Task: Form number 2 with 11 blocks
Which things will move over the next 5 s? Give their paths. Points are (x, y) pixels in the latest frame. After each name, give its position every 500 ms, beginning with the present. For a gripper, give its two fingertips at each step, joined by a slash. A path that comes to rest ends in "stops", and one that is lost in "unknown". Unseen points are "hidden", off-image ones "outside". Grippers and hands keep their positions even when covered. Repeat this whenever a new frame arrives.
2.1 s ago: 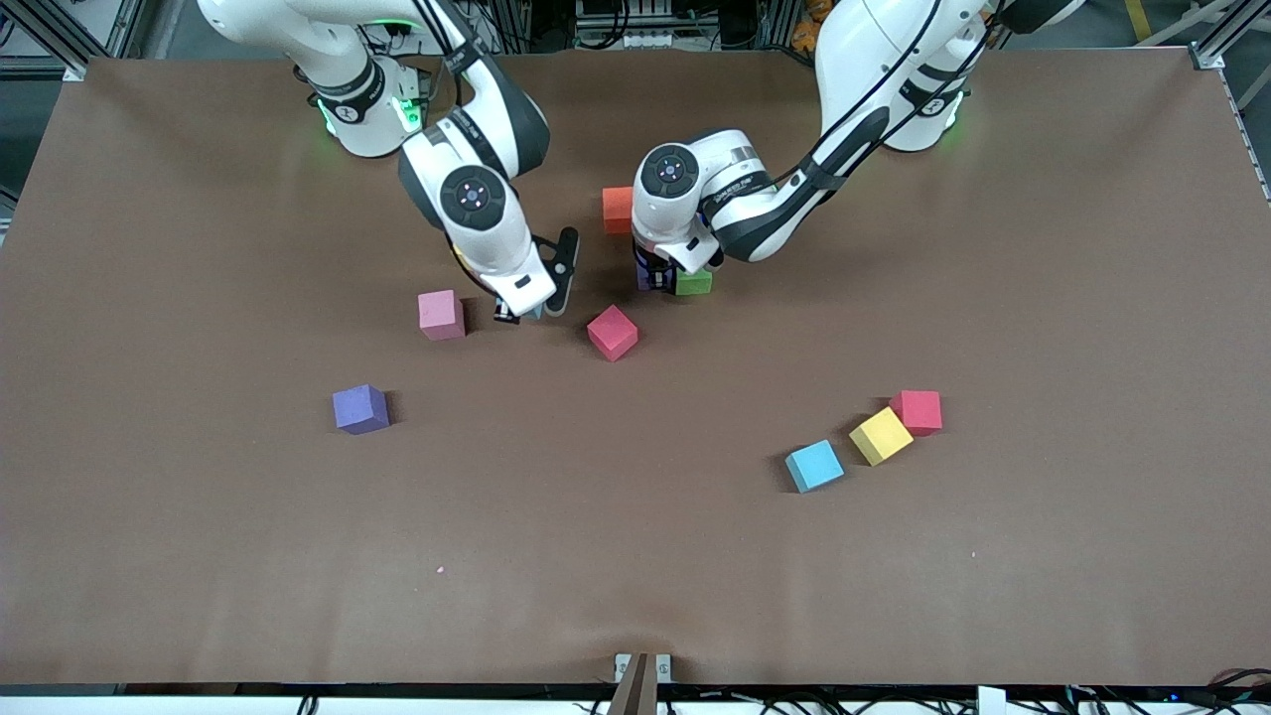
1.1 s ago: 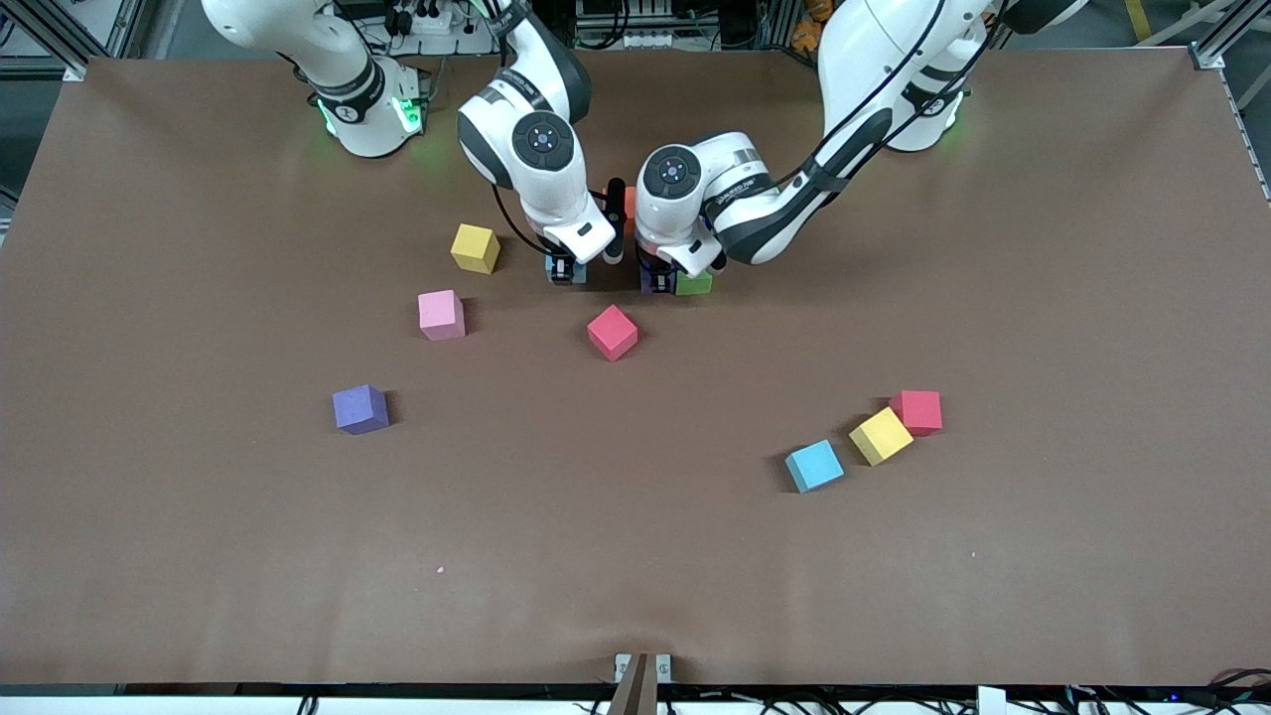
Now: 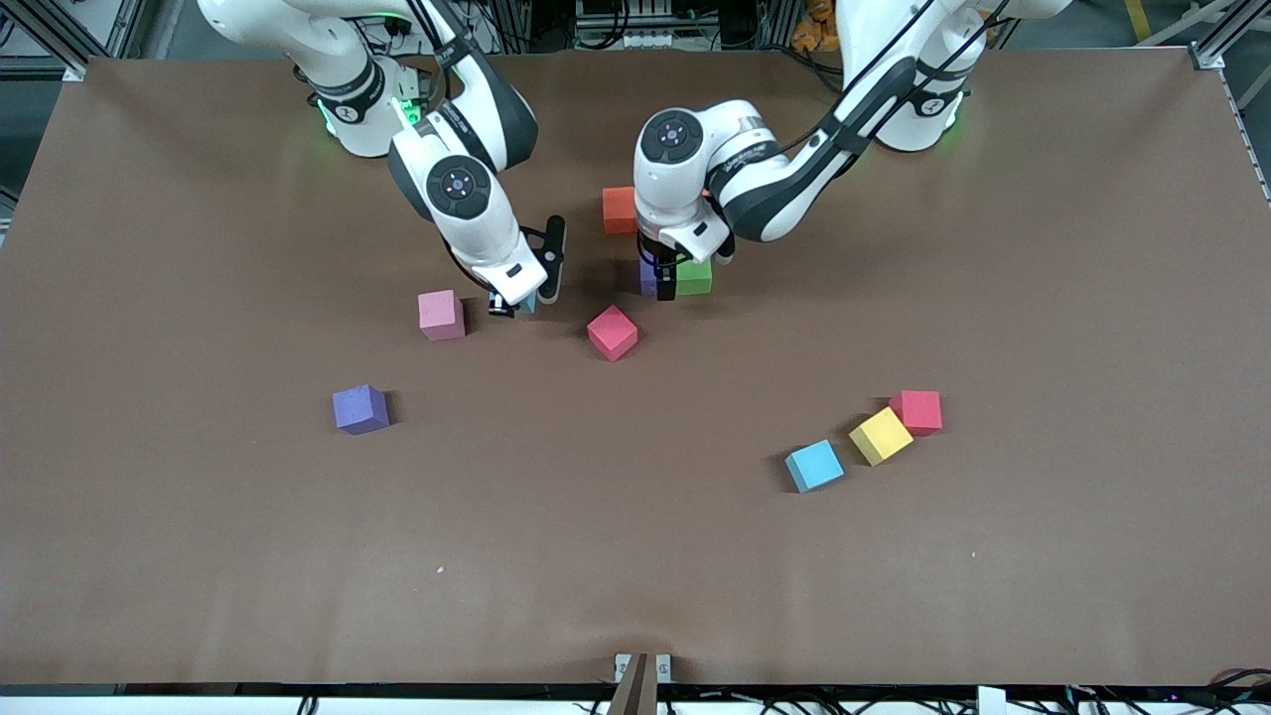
light blue block: (516, 294) (555, 267) (588, 259) (601, 260) (612, 262) (622, 264) stops
robot's left gripper: (663, 294)/(660, 247) (684, 336)/(678, 286) (739, 388)/(741, 335) (778, 418)/(798, 368) (812, 447)/(854, 410) (831, 470)/(879, 443) (826, 478)/(874, 453) (805, 482)/(854, 459) (801, 482)/(849, 459) (794, 478)/(842, 455) (796, 476)/(839, 456)
robot's right gripper: (513, 306)/(516, 276) (553, 280)/(556, 251) (589, 270)/(591, 242) (602, 279)/(604, 252) (613, 285)/(614, 257) (623, 278)/(624, 252) (622, 279)/(624, 252) (622, 280)/(623, 254) (621, 287)/(623, 245) (619, 282)/(628, 237) (581, 322)/(605, 276)

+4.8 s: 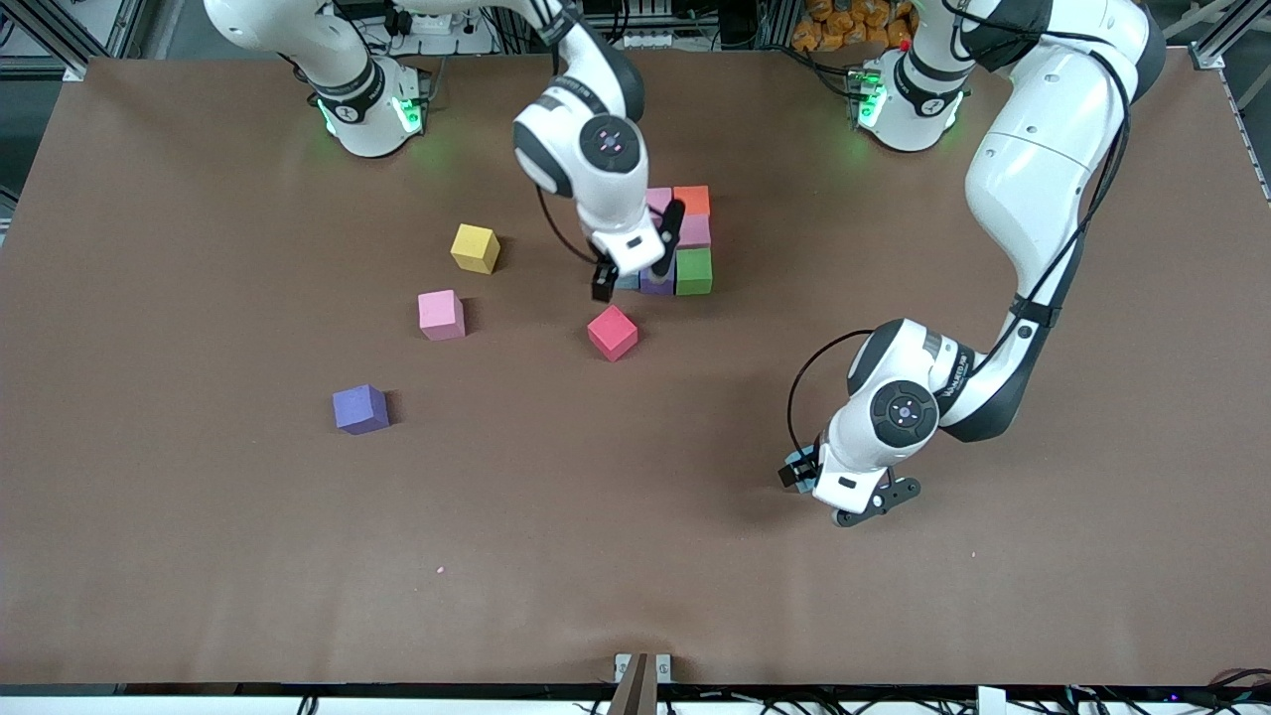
red block: (612, 332) hidden hidden hidden hidden (618, 314) (615, 310) (616, 305) stops
robot's left gripper: (795, 478)/(842, 456) (796, 474)/(835, 456) (797, 472)/(829, 457) (801, 474)/(832, 460) (802, 475)/(833, 461) (800, 474)/(832, 460) (785, 464)/(817, 451) (780, 458)/(813, 445) (782, 455)/(816, 442) (786, 452)/(820, 439) (768, 445)/(803, 433)
robot's right gripper: (604, 296)/(619, 249) (565, 344)/(600, 305) (590, 344)/(630, 313) (598, 345)/(637, 314) (606, 343)/(631, 324) (603, 331)/(634, 321) (598, 317)/(630, 316) (602, 311)/(633, 311) (603, 308)/(634, 308) (607, 303)/(638, 303) (597, 305)/(648, 304)

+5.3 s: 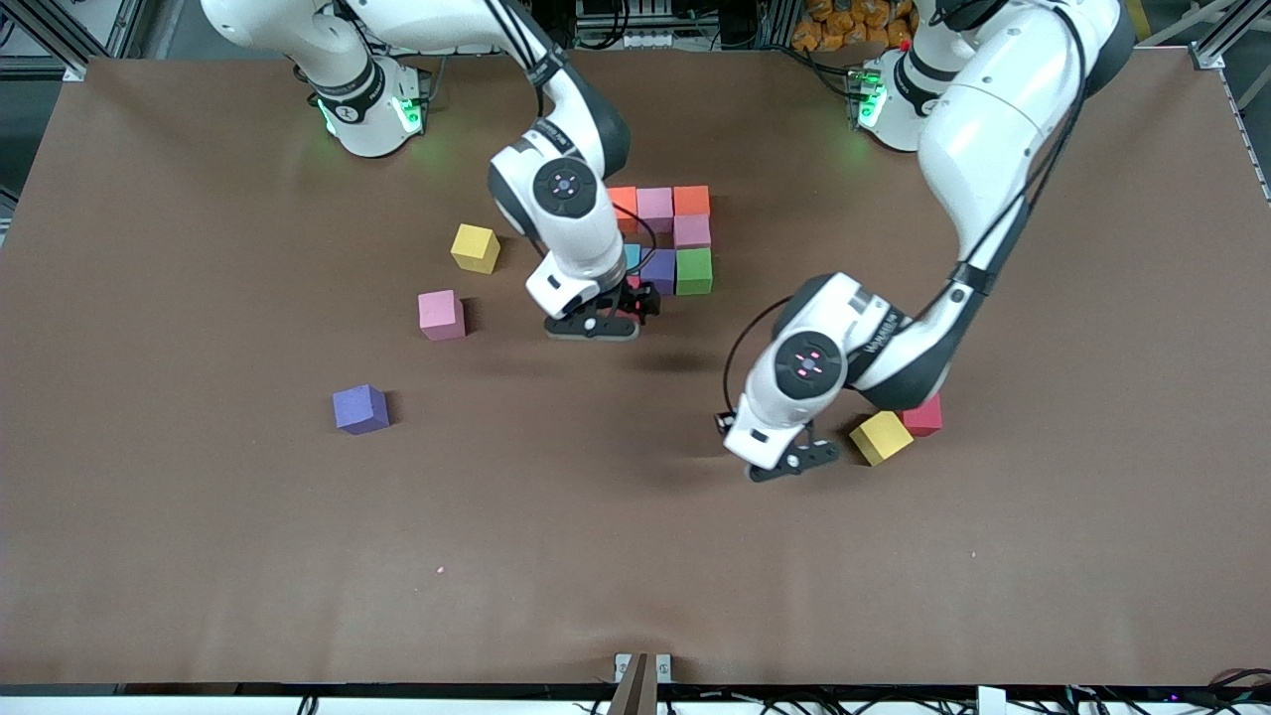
robot's left gripper: (736, 429)/(772, 419) (682, 398)/(718, 391) (638, 378)/(673, 372) (620, 367)/(654, 361) (611, 361)/(645, 355) (606, 353)/(640, 349) (601, 346)/(636, 344) (600, 339)/(635, 338) (601, 338)/(637, 337) (597, 336)/(642, 335) (593, 338)/(648, 333)
robot's right gripper: (587, 318)/(640, 319) (512, 362)/(567, 360) (467, 376)/(522, 370) (452, 378)/(507, 370) (448, 377)/(503, 368) (434, 379)/(489, 368) (372, 393)/(429, 381) (363, 391)/(420, 378) (355, 390)/(412, 378) (350, 391)/(408, 380) (328, 402)/(384, 391)

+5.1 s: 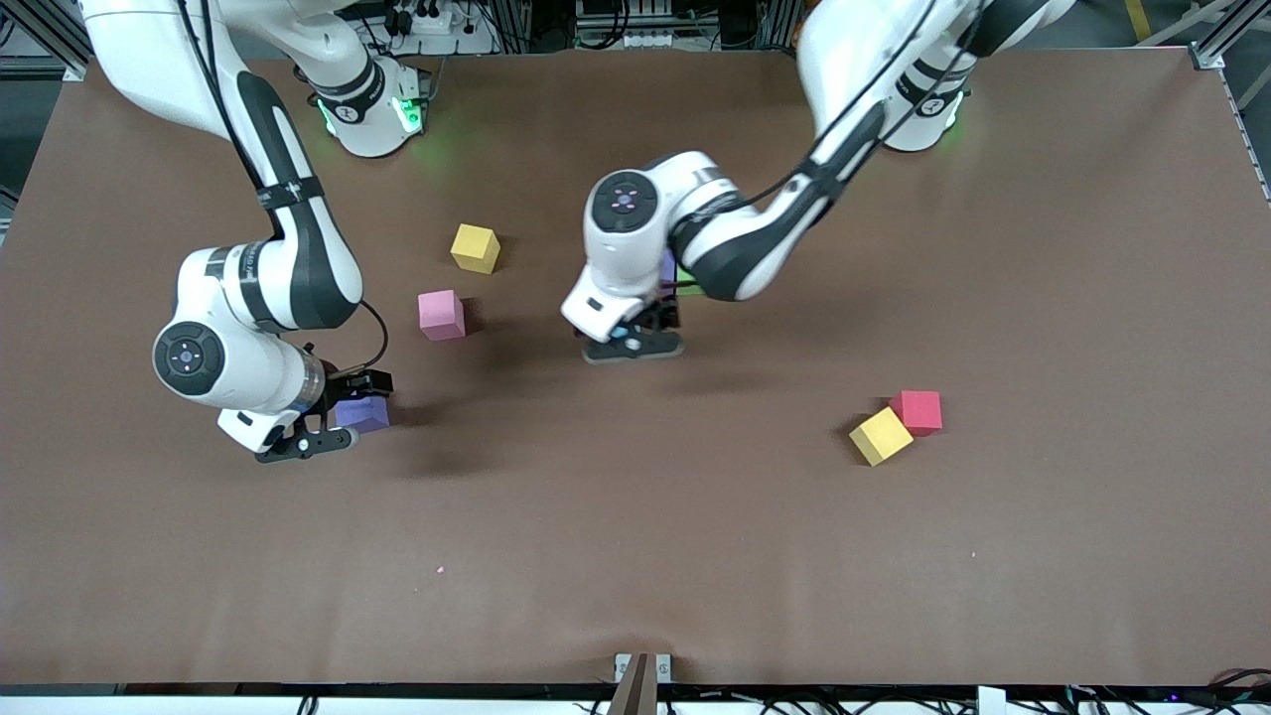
yellow block: (880, 435) hidden hidden hidden hidden (880, 435) (880, 435) (880, 435) (880, 435) (840, 431) hidden
robot's left gripper: (600, 342)/(656, 335) (744, 404)/(799, 377) (827, 441)/(877, 410) (838, 445)/(885, 415) (850, 446)/(896, 417) (850, 442)/(896, 414) (851, 441)/(897, 414) (852, 448)/(899, 422) (859, 449)/(893, 430) (822, 440)/(846, 420) (735, 405)/(753, 380)
robot's right gripper: (328, 402)/(384, 391) (331, 404)/(386, 393) (334, 405)/(389, 393) (336, 409)/(391, 397) (334, 416)/(388, 404) (325, 421)/(379, 407) (325, 421)/(378, 408) (317, 427)/(368, 411) (324, 426)/(375, 410) stops

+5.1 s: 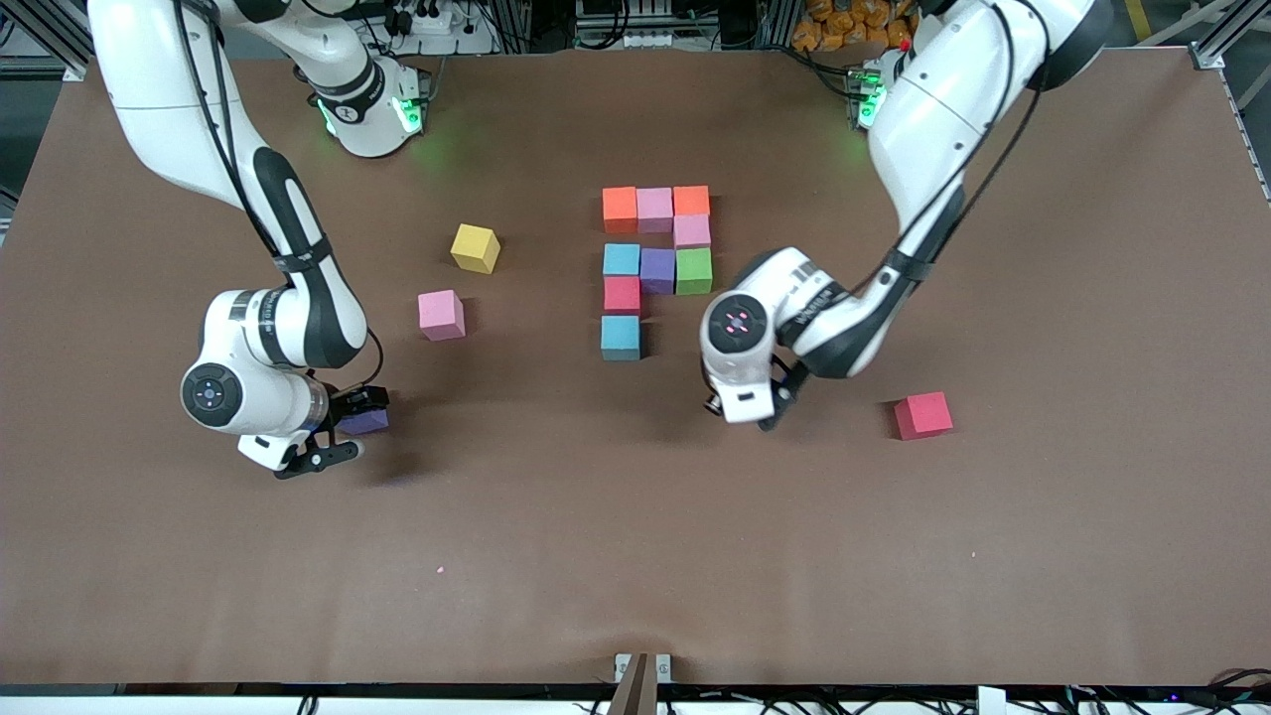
purple block: (359, 411) (360, 411) (367, 415) (386, 412) (402, 411) (416, 413) (420, 416) (419, 417) stops
yellow block: hidden (691, 363) (695, 362) (713, 358) (728, 351) (731, 347) (729, 346) (733, 347) (741, 350) (750, 351) (759, 353)
robot's left gripper: (727, 400)/(744, 375) (692, 376)/(699, 347) (696, 376)/(697, 347) (709, 374)/(709, 344) (723, 369)/(721, 340) (726, 362)/(724, 333) (727, 363)/(724, 333) (727, 363)/(725, 334) (745, 370)/(741, 340) (749, 368)/(746, 338) (758, 372)/(754, 342)
robot's right gripper: (330, 419)/(379, 404) (343, 416)/(374, 406) (348, 422)/(378, 408) (368, 419)/(397, 401) (385, 419)/(413, 399) (405, 419)/(432, 397) (408, 434)/(433, 407) (404, 439)/(427, 410) (401, 443)/(425, 414) (400, 449)/(424, 420) (416, 448)/(438, 418)

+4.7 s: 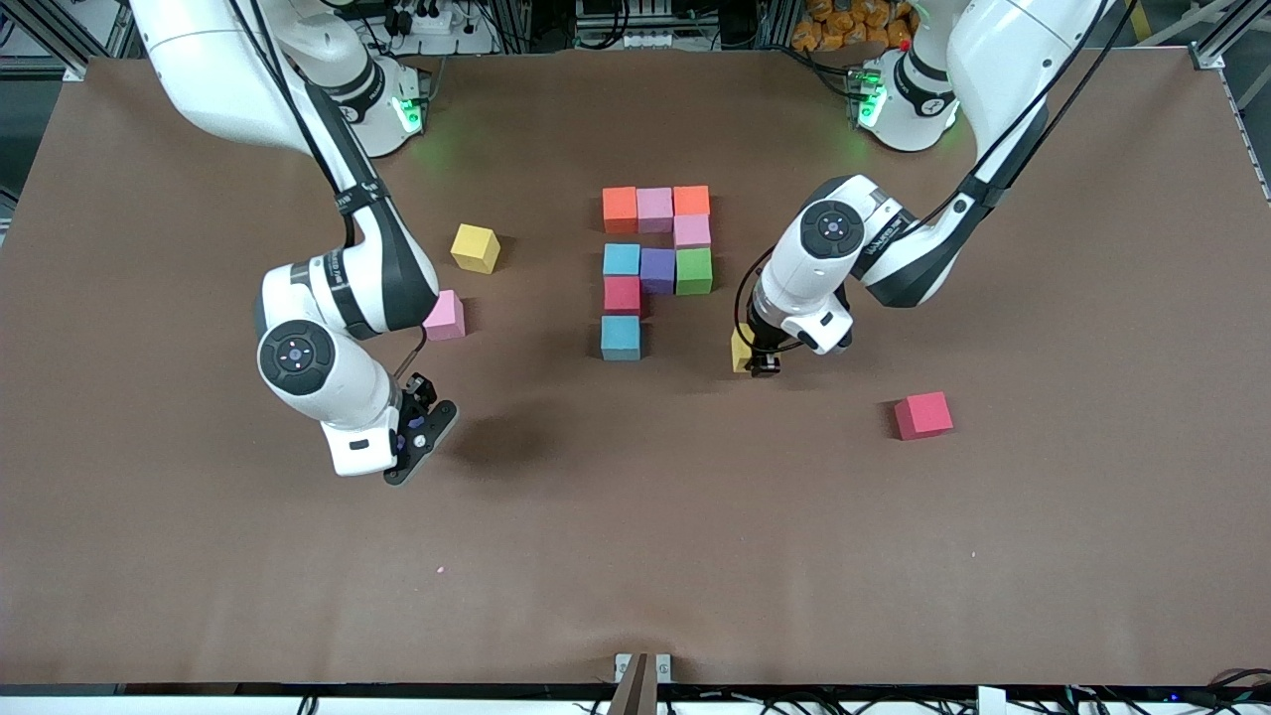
purple block: (411, 421) hidden (614, 375) (633, 360) (653, 343) stops
robot's right gripper: (400, 449)/(424, 419) (469, 437)/(488, 405) (608, 389)/(615, 356) (653, 357)/(655, 325) (662, 349)/(663, 318) (661, 350)/(662, 318) (660, 351)/(661, 320) (660, 354)/(661, 323) (660, 359)/(662, 318) (667, 362)/(669, 312) (642, 354)/(649, 300)

